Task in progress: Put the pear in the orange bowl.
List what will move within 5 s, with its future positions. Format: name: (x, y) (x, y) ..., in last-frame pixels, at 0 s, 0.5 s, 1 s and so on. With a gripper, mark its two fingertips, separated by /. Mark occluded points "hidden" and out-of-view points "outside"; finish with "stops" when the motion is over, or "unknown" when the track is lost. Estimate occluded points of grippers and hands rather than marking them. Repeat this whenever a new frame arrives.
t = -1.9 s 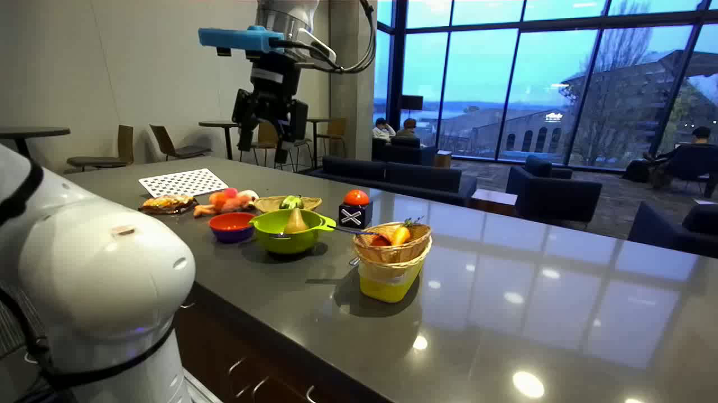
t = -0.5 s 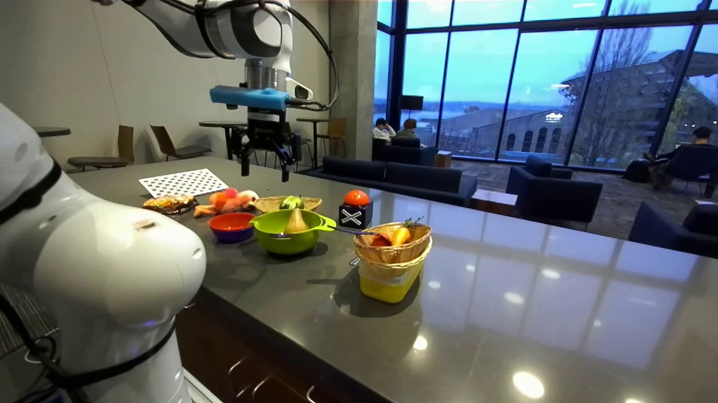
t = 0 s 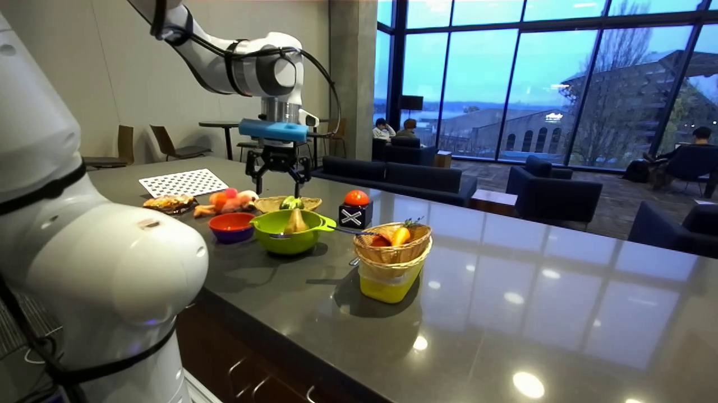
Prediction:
gripper: (296, 199)/(262, 195) (301, 205)/(268, 202) (305, 209)/(274, 207) (306, 209)/(275, 207) (300, 205)/(269, 203) (298, 206)/(268, 203) (302, 213)/(272, 210) (313, 219)/(285, 218) (315, 221)/(287, 219) (309, 221)/(287, 219) (301, 222)/(296, 221)

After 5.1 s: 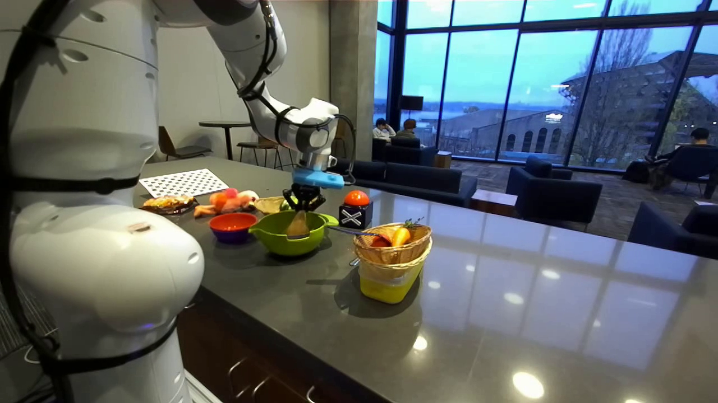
gripper: (300, 222)/(299, 222) (307, 224)/(295, 222) (310, 226)/(283, 223) (304, 224)/(275, 219) (303, 224)/(274, 219) (302, 225)/(278, 221) (300, 225)/(287, 222) (306, 223)/(281, 219) (311, 224)/(282, 220) (309, 228)/(287, 225) (306, 227)/(290, 224)

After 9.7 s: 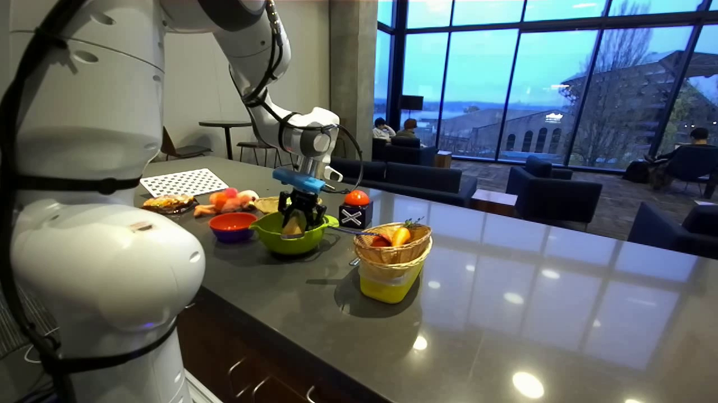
brownish-yellow pear: (293, 228) (285, 221) (279, 216) (272, 211) (265, 206) (258, 202) (255, 203) (251, 204) (248, 208) (245, 213) (243, 216)
gripper: (305, 236)/(286, 229) (297, 227)/(278, 220) (295, 219)/(275, 213) (286, 207)/(265, 203) (277, 200)/(255, 198) (272, 202)/(250, 202) (267, 202)/(246, 202) (264, 201)/(242, 202) (260, 210)/(239, 210) (257, 216)/(236, 216) (255, 220)/(234, 220)

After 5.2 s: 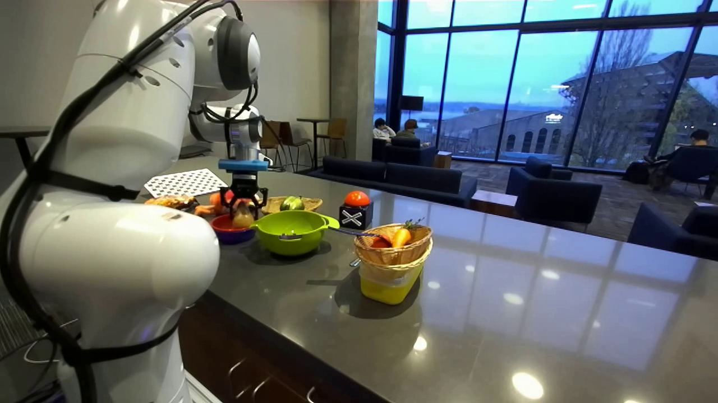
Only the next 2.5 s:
gripper: (256, 219)/(233, 219) (257, 213)/(229, 213) (252, 194)/(223, 194) (253, 174)/(224, 175) (270, 168)/(242, 166) (286, 165)/(258, 161)

